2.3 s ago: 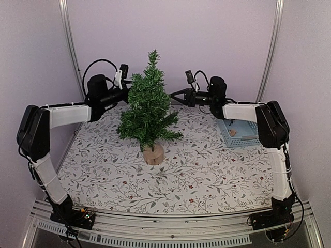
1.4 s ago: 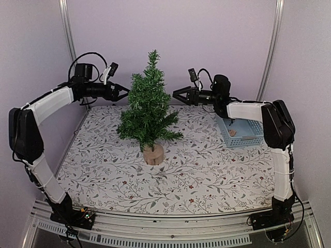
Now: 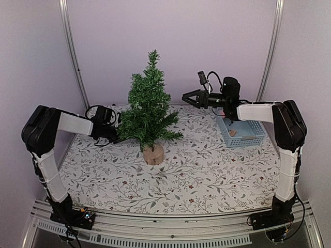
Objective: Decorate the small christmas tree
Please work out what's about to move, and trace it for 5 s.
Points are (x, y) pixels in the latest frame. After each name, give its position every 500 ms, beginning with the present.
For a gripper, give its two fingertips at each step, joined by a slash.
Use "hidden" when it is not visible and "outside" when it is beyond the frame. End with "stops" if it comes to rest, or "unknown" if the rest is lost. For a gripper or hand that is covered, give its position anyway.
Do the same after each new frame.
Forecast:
robot's left gripper: (126, 138)/(134, 135) (131, 133)/(139, 131) (135, 139)/(143, 137) (137, 138)/(141, 137) (133, 130)/(136, 129) (125, 86)/(128, 85) (140, 74)/(142, 73) (162, 80)/(163, 80) (164, 82)/(165, 82) (152, 80)/(156, 80) (135, 75)/(141, 74)
robot's right gripper: (183, 98)/(184, 96) (183, 98)/(184, 96) (183, 98)/(184, 96) (183, 99)/(184, 96) (183, 99)/(184, 97) (183, 99)/(184, 97) (183, 90)/(183, 88) (183, 90)/(181, 91) (178, 92)/(177, 94) (189, 109)/(191, 110) (178, 138)/(180, 135)

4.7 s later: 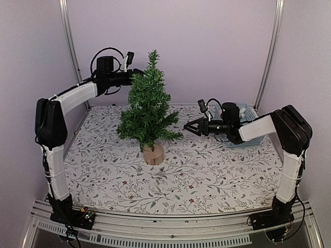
wire light string with battery box: hidden hidden hidden hidden (164, 129) (174, 120) (179, 110) (175, 119) (168, 128) (162, 129) (157, 131)
robot's left gripper: (143, 76)/(148, 76) (134, 76)/(140, 75) (134, 80)/(140, 79) (134, 80)/(140, 79) (133, 82)/(139, 80) (131, 84)/(137, 83) (121, 84)/(132, 81) (109, 82)/(123, 80) (106, 88)/(123, 94) (122, 107)/(133, 120) (149, 135)/(155, 146)
robot's right gripper: (184, 127)/(187, 125) (176, 144)/(179, 141) (170, 142)/(172, 139) (168, 145)/(169, 143) (171, 145)/(171, 145) (185, 125)/(185, 125) (192, 111)/(192, 111) (184, 127)/(184, 127) (175, 138)/(175, 138) (168, 138)/(168, 138) (158, 140)/(158, 140)

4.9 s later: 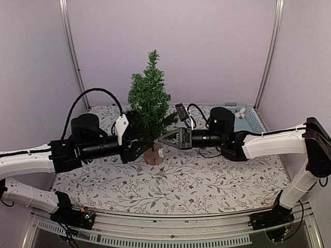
wire light string with battery box: (157, 131) (156, 129) (153, 128) stops
robot's left gripper: (147, 133)/(153, 143) (149, 134)/(157, 146) (154, 141)/(154, 141) (142, 136)/(142, 136) (137, 139)/(139, 142) (138, 140)/(140, 143) (122, 120)/(130, 128) (99, 106)/(113, 106) (97, 105)/(110, 103) (99, 105)/(111, 103) (99, 105)/(111, 103)
robot's right gripper: (159, 140)/(159, 140) (155, 136)/(155, 136) (153, 136)/(153, 136) (152, 135)/(153, 135) (150, 135)/(152, 136) (151, 135)/(155, 136) (167, 128)/(171, 128) (220, 97)/(227, 99) (226, 103)/(234, 105) (230, 108)/(236, 110) (228, 106)/(234, 107)

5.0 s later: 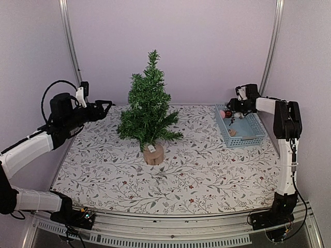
shiny dark red bauble: (228, 114) (228, 114) (227, 118) (228, 118) (228, 119) (227, 119) (219, 122) (209, 126) (198, 130) (179, 130) (172, 126)
robot's left gripper: (99, 105)/(111, 103) (99, 105)/(111, 103) (100, 105)/(111, 103) (100, 105)/(111, 103) (100, 105)/(111, 103) (100, 105)/(111, 103) (99, 104)/(111, 102) (98, 103)/(109, 102) (96, 109)/(106, 110) (115, 123)/(119, 130) (135, 136)/(139, 143)
robot's right gripper: (228, 106)/(234, 107) (227, 110)/(233, 112) (225, 116)/(232, 118) (227, 107)/(235, 108) (224, 116)/(232, 117) (224, 116)/(231, 118) (226, 116)/(231, 117) (225, 100)/(230, 101) (198, 130)/(203, 127) (178, 133)/(181, 128) (170, 127)/(175, 123)

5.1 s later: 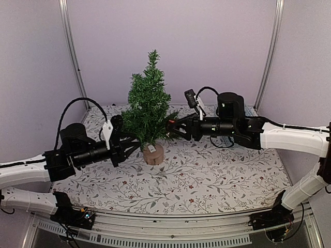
robot's left gripper: (137, 137)/(141, 144) (145, 137)/(149, 144) (154, 140)/(158, 148) (162, 146)/(167, 155) (161, 149)/(166, 156) (163, 153)/(168, 159) (162, 147)/(169, 154) (165, 146)/(166, 148) (165, 148)/(165, 148) (163, 146)/(163, 146) (163, 146)/(163, 146)

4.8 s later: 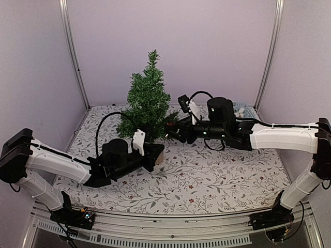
shiny dark red bauble: (170, 128) (169, 128) (169, 128) (167, 126) (165, 125) (162, 124) (162, 122) (161, 123) (162, 124) (164, 129) (164, 130)
robot's left gripper: (163, 146)/(163, 146) (162, 146)/(162, 146) (160, 144)/(160, 144) (158, 145)/(158, 145) (154, 145)/(154, 145) (152, 143)/(152, 143) (153, 144)/(153, 144) (152, 145)/(152, 145) (152, 143)/(152, 143) (150, 142)/(153, 144) (145, 141)/(155, 145)
robot's right gripper: (167, 130)/(173, 126) (167, 125)/(173, 120) (165, 129)/(172, 124) (163, 128)/(169, 123) (160, 128)/(166, 122) (159, 126)/(165, 121) (158, 125)/(164, 120) (157, 126)/(163, 122) (159, 125)/(166, 121) (157, 126)/(167, 120) (160, 122)/(172, 115)

